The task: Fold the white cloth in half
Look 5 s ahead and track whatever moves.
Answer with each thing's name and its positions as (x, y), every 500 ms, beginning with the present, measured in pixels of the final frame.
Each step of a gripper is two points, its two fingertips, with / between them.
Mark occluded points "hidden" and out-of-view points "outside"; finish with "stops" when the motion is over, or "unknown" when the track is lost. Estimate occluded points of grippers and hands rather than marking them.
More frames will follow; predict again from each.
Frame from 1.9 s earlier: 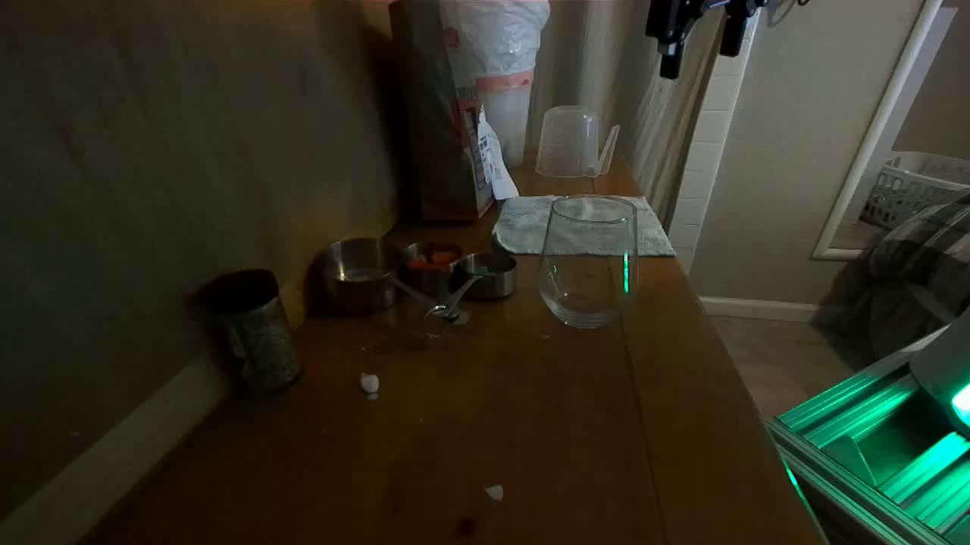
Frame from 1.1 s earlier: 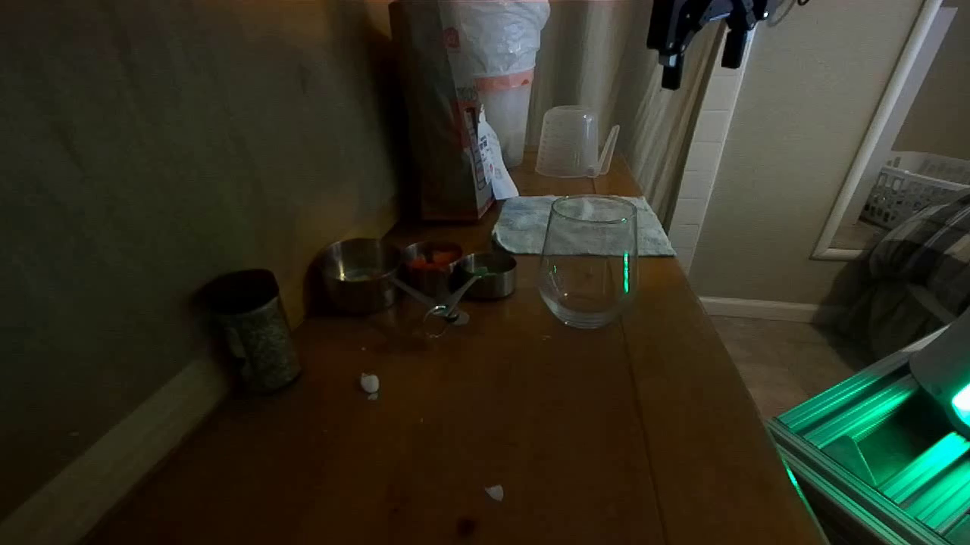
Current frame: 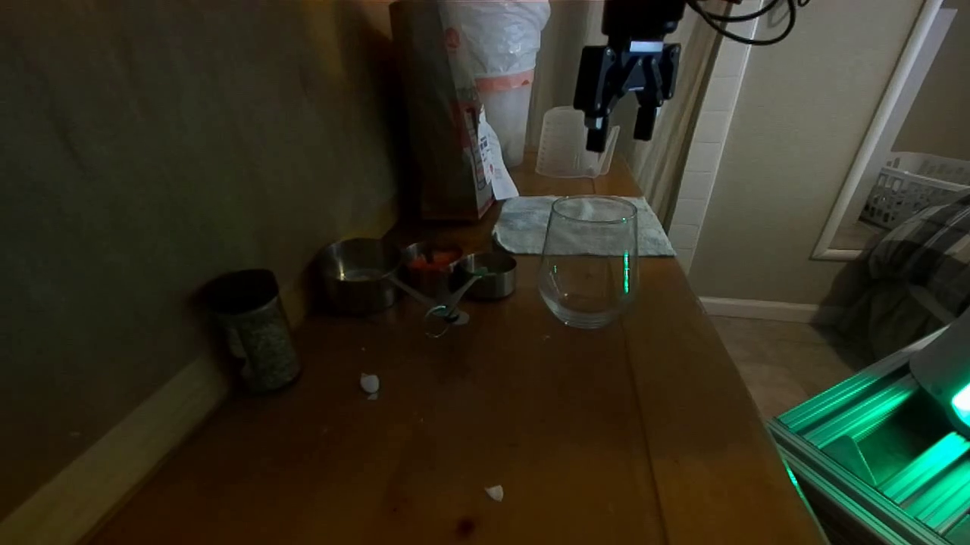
white cloth: (582, 226) (582, 226) (582, 226) (582, 226) (582, 226) (583, 226) (584, 226) (587, 224) (593, 219) (599, 216) (604, 214)
gripper: (640, 139)/(597, 150) (625, 142)/(583, 156) (570, 158)/(524, 174) (538, 179)/(487, 202) (524, 204)/(476, 229) (517, 226)/(488, 242) (514, 233)/(510, 235) (537, 211)/(535, 211) (570, 184)/(569, 184) (579, 184)/(578, 185) (607, 185)/(606, 186)

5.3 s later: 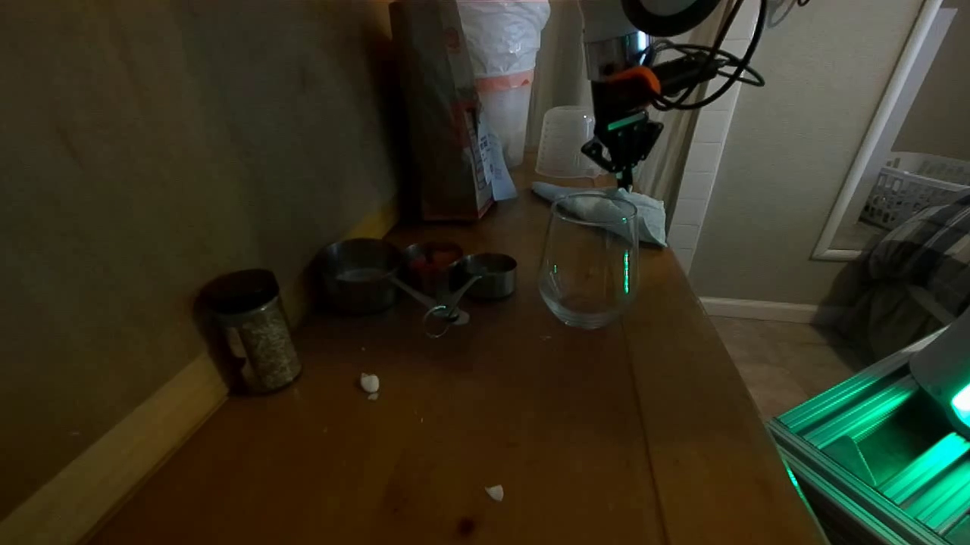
white cloth: (608, 212) (610, 212) (609, 211) (609, 209) (611, 203) (616, 194) (620, 200) stops
gripper: (625, 188)/(624, 189) (627, 182)/(626, 182) (598, 180)/(597, 181) (592, 179)/(591, 179) (612, 161)/(611, 161) (644, 151)/(643, 151) (660, 166)/(653, 168) (640, 154)/(606, 164) (630, 155)/(610, 161) (664, 156)/(642, 165) (675, 176)/(639, 192)

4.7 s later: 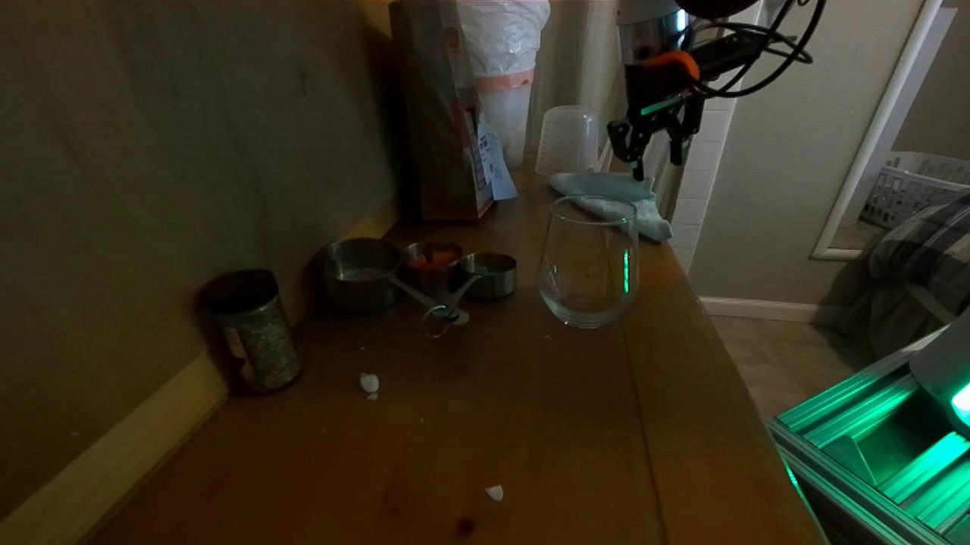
gripper: (673, 164)/(639, 178) (671, 188)/(647, 198) (649, 189)/(648, 189) (632, 178)/(626, 180) (618, 167)/(590, 172) (583, 172)/(581, 172) (576, 186)/(575, 186) (566, 194)/(564, 194) (553, 194)/(553, 194) (544, 194)/(540, 194) (559, 168)/(534, 172)

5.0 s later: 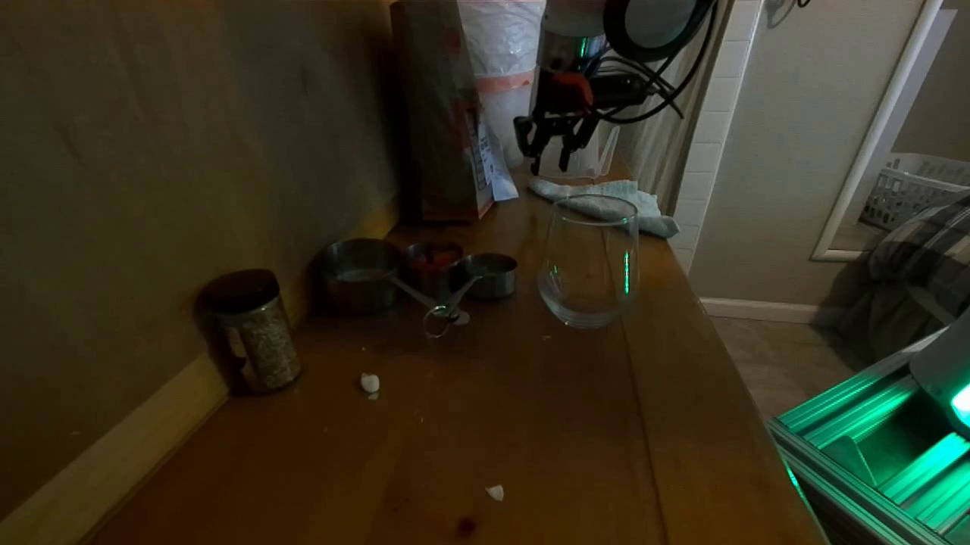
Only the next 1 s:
gripper: (559, 168)/(534, 172) (610, 135)/(564, 143) (668, 107)/(623, 115)

